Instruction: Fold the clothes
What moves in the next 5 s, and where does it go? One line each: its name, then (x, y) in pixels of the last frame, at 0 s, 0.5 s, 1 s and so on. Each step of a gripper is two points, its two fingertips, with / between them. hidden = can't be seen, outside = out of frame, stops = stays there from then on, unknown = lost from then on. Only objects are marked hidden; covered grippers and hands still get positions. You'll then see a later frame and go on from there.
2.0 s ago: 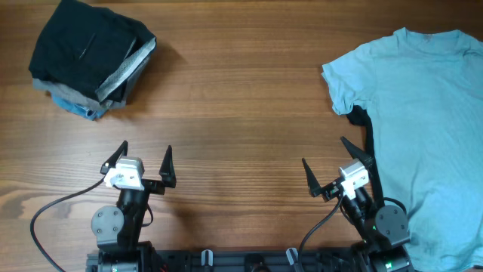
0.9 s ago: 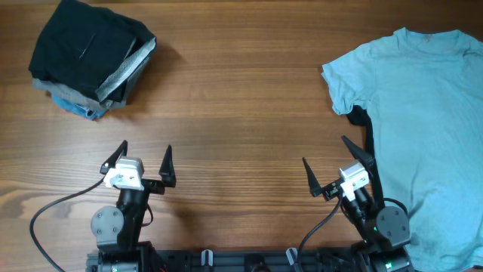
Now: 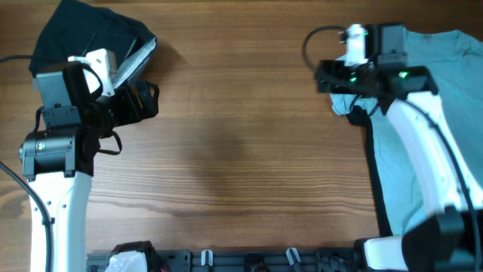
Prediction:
light blue t-shirt: (424, 136) (424, 136) (428, 139) (431, 143) (397, 148) (339, 150) (326, 150) (326, 150) (326, 150) (326, 150) (294, 160)
robot's left gripper: (117, 98)/(156, 89) (119, 99)/(157, 90) (119, 100)/(157, 91) (119, 100)/(157, 91) (116, 94)/(155, 86) (62, 83)/(115, 75) (214, 90)/(243, 102) (230, 125)/(230, 125) (158, 127)/(182, 122) (196, 148)/(206, 144) (112, 161)/(112, 161)
robot's right gripper: (318, 74)/(350, 76) (326, 98)/(352, 102) (333, 98)/(339, 99) (360, 84)/(361, 84) outside (188, 99)/(218, 69) (323, 34)/(368, 35) (323, 36)/(368, 37) (323, 36)/(369, 37) (322, 37)/(369, 38) (327, 32)/(375, 34)

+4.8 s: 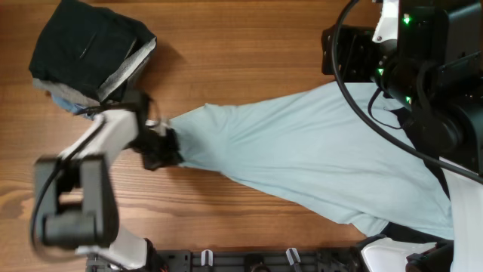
light blue t-shirt: (326, 153) (245, 171) (242, 167) (233, 160) (204, 141) (204, 141) (204, 141) (224, 124) (243, 108) (243, 108) (253, 109)
black t-shirt: (426, 147) (426, 147) (426, 147) (426, 147) (425, 147) (436, 153) stops
robot's left gripper: (184, 162)/(184, 162) (89, 177)/(100, 163) (206, 112)/(213, 115) (166, 108)/(166, 108) (160, 108)/(166, 106) (167, 116)/(178, 113) (163, 110)/(178, 108) (162, 109)/(178, 107) (162, 110)/(179, 107) (161, 113)/(180, 109) (161, 115)/(180, 111)
robot's right gripper: (325, 35)/(372, 36) (323, 34)/(374, 36) (341, 57)/(385, 67) (339, 58)/(379, 70) (341, 91)/(343, 91) (413, 115)/(418, 120) (323, 121)/(346, 126) (328, 132)/(328, 132) (342, 70)/(375, 77) (331, 105)/(350, 112) (337, 113)/(337, 113)

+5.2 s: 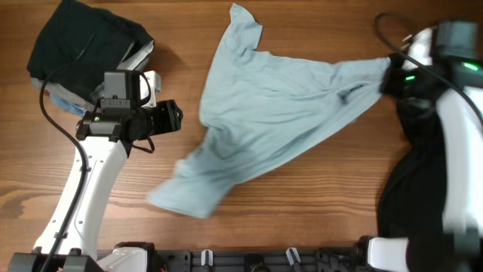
light blue t-shirt: (260, 110) (280, 113) (282, 115) (287, 121) (288, 125) (271, 121) (270, 118) (267, 114) (259, 109) (259, 108) (261, 104)
robot's left gripper: (160, 118)/(181, 114) (188, 139)/(211, 139) (219, 107)/(220, 107) (171, 103)/(180, 101) (213, 133)/(213, 133) (217, 103)/(233, 105) (196, 85)/(213, 85) (205, 11)/(209, 11) (158, 92)/(179, 90) (166, 144)/(188, 140) (178, 157)/(200, 153)
robot's right gripper: (388, 82)/(388, 82) (408, 80)/(408, 80) (423, 110)/(423, 111) (402, 109)/(441, 127) (378, 88)/(412, 102) (379, 87)/(412, 100) (378, 86)/(412, 100) (378, 85)/(412, 99) (353, 126)/(374, 136) (337, 142)/(343, 145) (365, 105)/(382, 117)

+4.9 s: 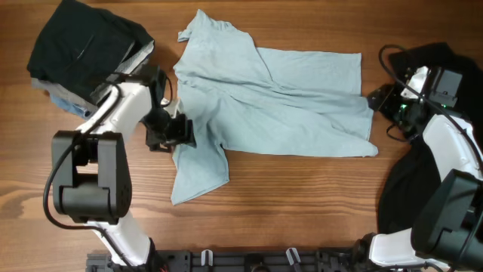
light blue t-shirt: (261, 104) (261, 104) (261, 104) (253, 96) (246, 89) (238, 82) (259, 76) (267, 94) (267, 96) (289, 55) (273, 72)
robot's left gripper: (172, 150)/(194, 145) (180, 170)/(194, 167) (167, 154)/(189, 147) (191, 148)/(191, 148) (38, 39)/(38, 39) outside outside (115, 43)/(115, 43) outside outside (167, 56)/(167, 56)
robot's right gripper: (369, 96)/(386, 108) (358, 130)/(374, 143) (358, 150)/(359, 151) (369, 122)/(369, 123) (427, 67)/(427, 67) outside (430, 15)/(430, 15) (433, 57)/(434, 57) (458, 15)/(458, 15) (441, 9)/(442, 9) (387, 111)/(388, 111)

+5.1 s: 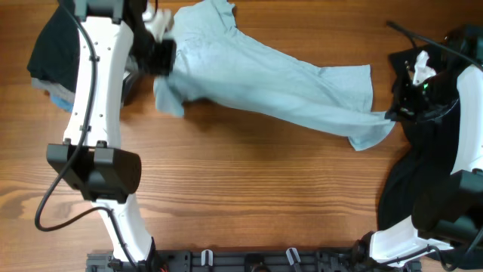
light blue t-shirt: (268, 79) (263, 103) (260, 113) (260, 113) (258, 115) stops
robot's left gripper: (167, 81)/(167, 81) (152, 143)/(161, 142) (152, 115)/(174, 114) (164, 132)/(164, 132) (109, 137)/(115, 134) (140, 129)/(149, 125) (153, 121)/(165, 119) (130, 126)/(145, 123) (135, 146)/(150, 142) (139, 149)/(147, 146) (131, 147)/(131, 147)
robot's right gripper: (386, 119)/(386, 119) (402, 156)/(407, 158) (374, 126)/(403, 139) (363, 110)/(387, 124) (365, 102)/(389, 114) (355, 93)/(370, 99) (372, 59)/(373, 60) (373, 48)/(393, 59) (359, 90)/(375, 100) (357, 95)/(373, 105) (368, 109)/(386, 120)

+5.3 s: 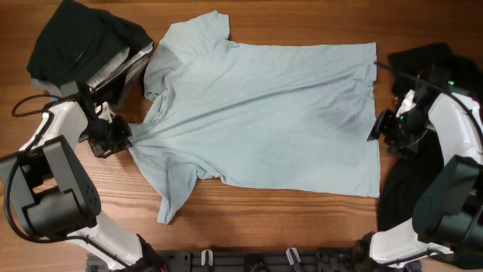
light blue t-shirt: (254, 113) (254, 113) (254, 113) (245, 102) (232, 92) (218, 105) (237, 127) (272, 120) (258, 132) (263, 129) (266, 127)
robot's left gripper: (131, 145)/(131, 145) (131, 145)/(131, 145) (132, 145)/(132, 144) (135, 123)/(135, 123) (81, 85)/(81, 85) (8, 67)/(8, 67) (38, 64)/(38, 64) (76, 52)/(76, 52) (67, 50)/(67, 50) (173, 48)/(187, 47) (157, 95)/(173, 93)
robot's right gripper: (368, 142)/(387, 152) (365, 148)/(385, 156) (366, 151)/(366, 151) (376, 131)/(376, 131) (422, 69)/(423, 69) (456, 70)/(456, 70) (435, 91)/(436, 91) (459, 90)/(459, 90) (458, 87)/(459, 87) (381, 60)/(396, 69) (389, 83)/(407, 94)

